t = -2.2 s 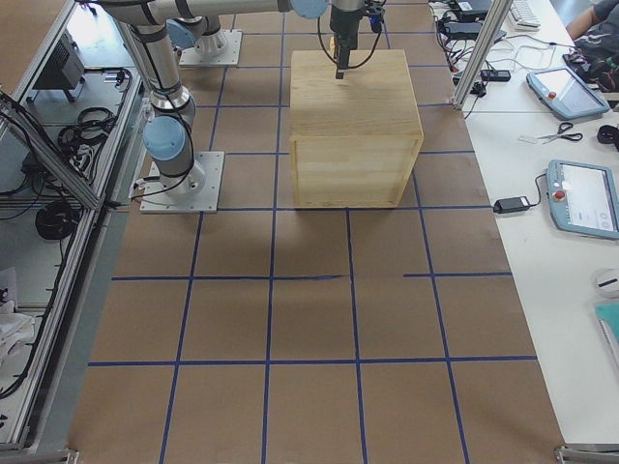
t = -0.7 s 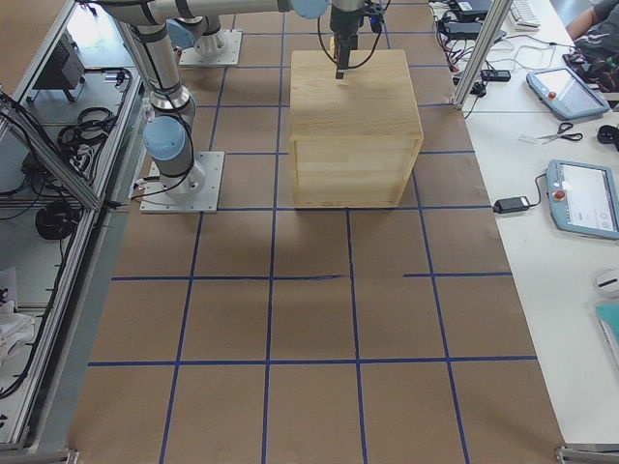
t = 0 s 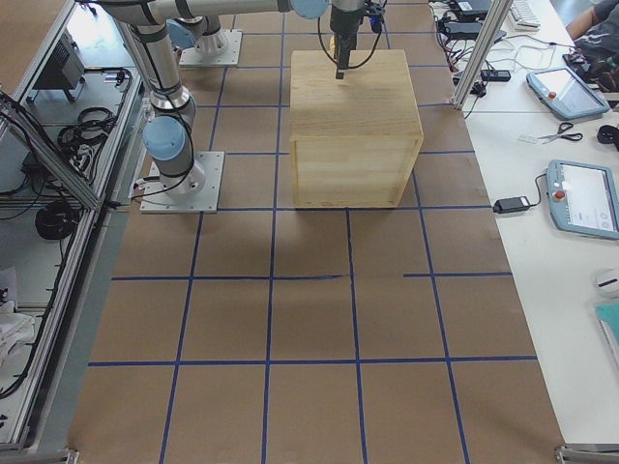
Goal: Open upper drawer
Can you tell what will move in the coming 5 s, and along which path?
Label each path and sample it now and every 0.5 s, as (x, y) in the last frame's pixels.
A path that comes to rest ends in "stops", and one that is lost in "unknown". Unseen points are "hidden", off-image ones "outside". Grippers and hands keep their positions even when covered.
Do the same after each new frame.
wooden upper drawer: hidden hidden hidden (349, 77) (348, 71) (348, 69) stops

